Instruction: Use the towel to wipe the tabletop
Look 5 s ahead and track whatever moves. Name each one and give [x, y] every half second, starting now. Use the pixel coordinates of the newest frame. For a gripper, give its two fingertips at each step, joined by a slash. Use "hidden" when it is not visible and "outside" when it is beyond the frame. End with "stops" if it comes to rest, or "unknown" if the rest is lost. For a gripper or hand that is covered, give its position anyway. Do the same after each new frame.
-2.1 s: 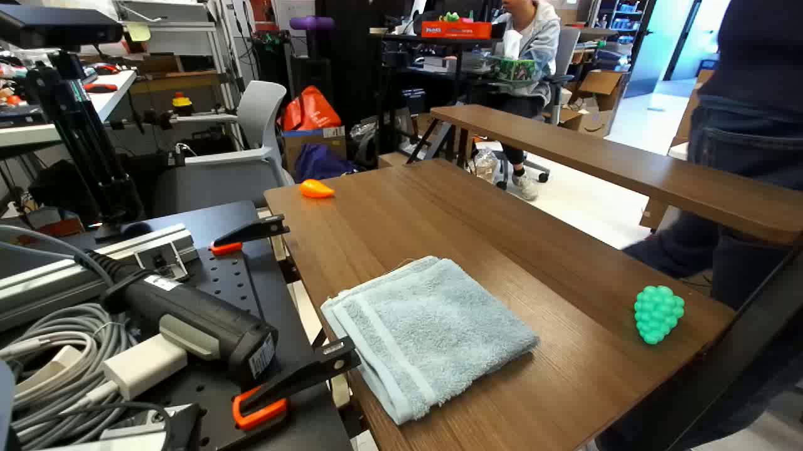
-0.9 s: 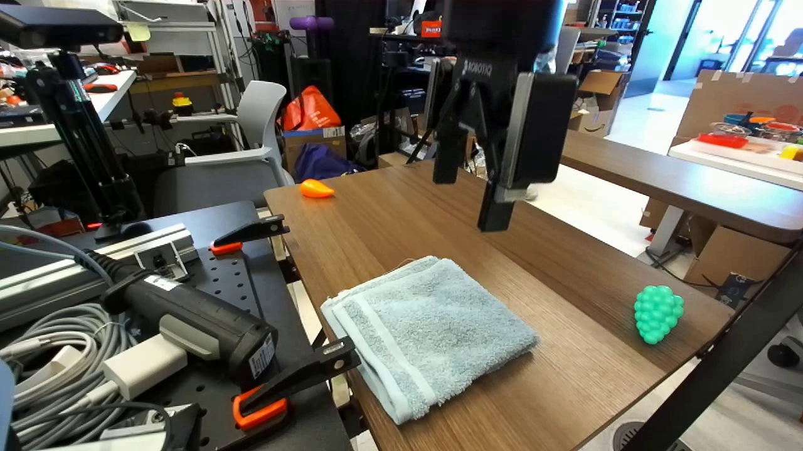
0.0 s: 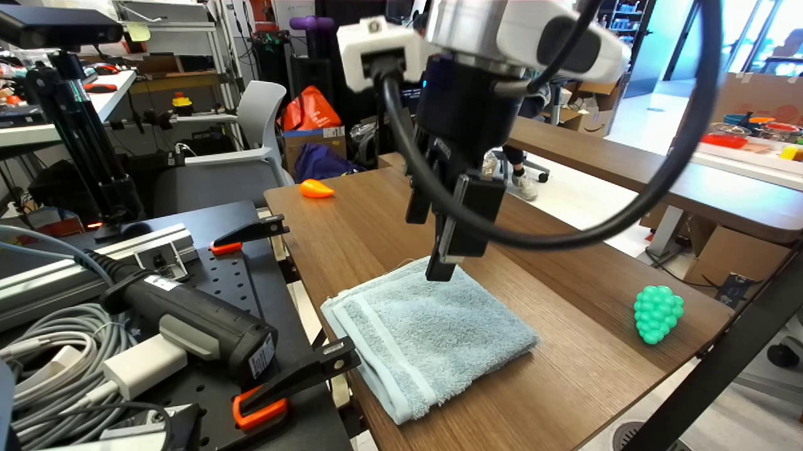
light blue towel: [427, 333] [427, 333] [432, 332] [444, 349] [474, 380] [494, 331] [514, 283] [523, 280] [532, 276] [518, 259] [494, 236]
gripper: [437, 278]/[415, 225] [415, 337]/[404, 283] [419, 350]/[408, 296] [422, 372]/[417, 314] [444, 400]/[440, 334] [461, 321]/[460, 271] [519, 288]/[515, 242] [527, 292]/[525, 249] [529, 291]/[526, 248] [567, 304]/[562, 259] [496, 253]/[488, 219]

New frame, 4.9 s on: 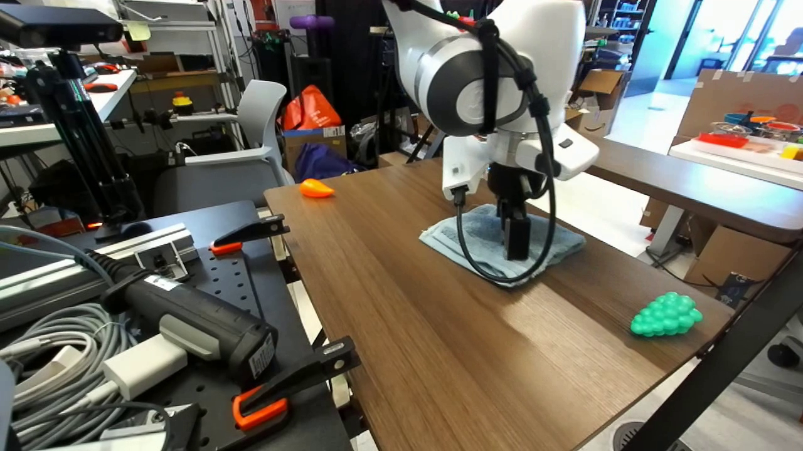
light blue towel: [503, 242] [437, 199] [432, 197] [417, 186] [410, 183] [403, 202] [396, 221] [393, 231] [395, 243] [397, 288] [418, 317]
gripper: [507, 262]/[500, 227] [444, 211]/[434, 182] [441, 207]/[430, 179] [424, 195]/[411, 170] [422, 193]/[405, 172] [426, 219]/[411, 195] [409, 243]/[395, 213] [406, 244]/[393, 214] [408, 253]/[392, 225] [409, 306]/[389, 273] [431, 335]/[415, 293]

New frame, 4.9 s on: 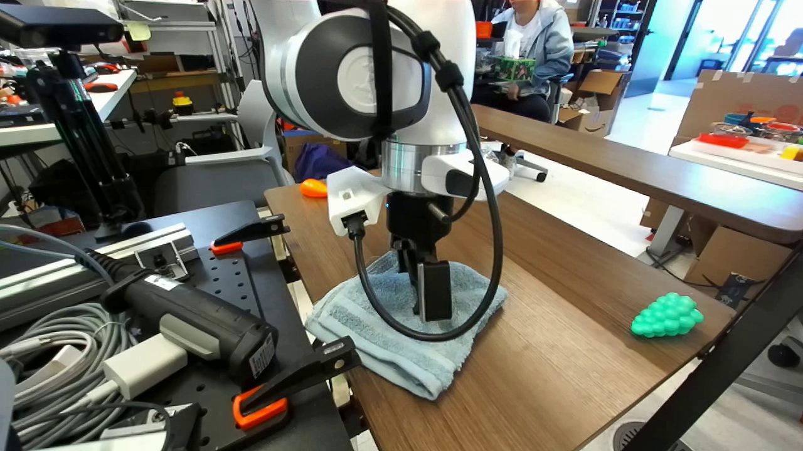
light blue towel: [406, 318] [448, 315] [459, 269] [455, 222] [424, 200] [441, 220] [445, 280] [450, 340] [430, 300] [435, 239] [480, 238]
gripper: [422, 331]/[404, 291] [459, 335]/[446, 291] [489, 291]/[474, 257] [466, 238]/[452, 212] [427, 206]/[413, 185] [464, 233]/[448, 212] [495, 299]/[470, 271] [469, 373]/[436, 328] [451, 305]/[417, 275] [447, 251]/[428, 224] [489, 257]/[475, 226]

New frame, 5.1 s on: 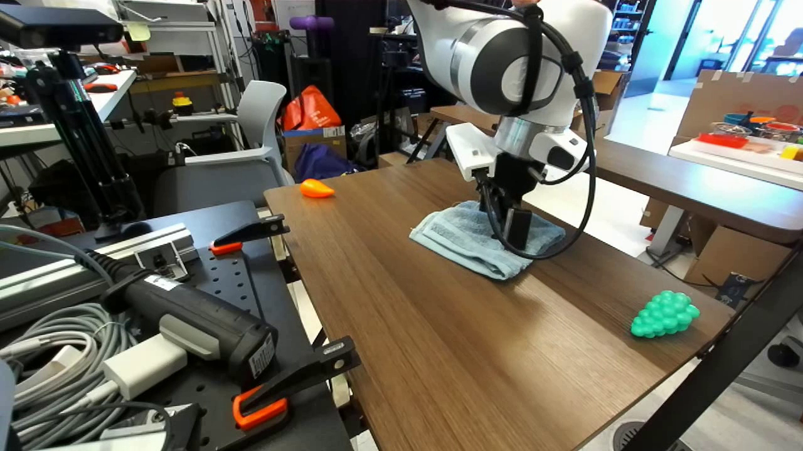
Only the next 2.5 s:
light blue towel: [487, 238] [477, 227] [434, 202] [437, 220] [440, 266] [431, 290]
gripper: [494, 258]/[480, 226] [489, 246]/[470, 215] [443, 210]/[425, 186] [451, 233]/[430, 212] [458, 278]/[434, 252] [447, 289]/[427, 252]

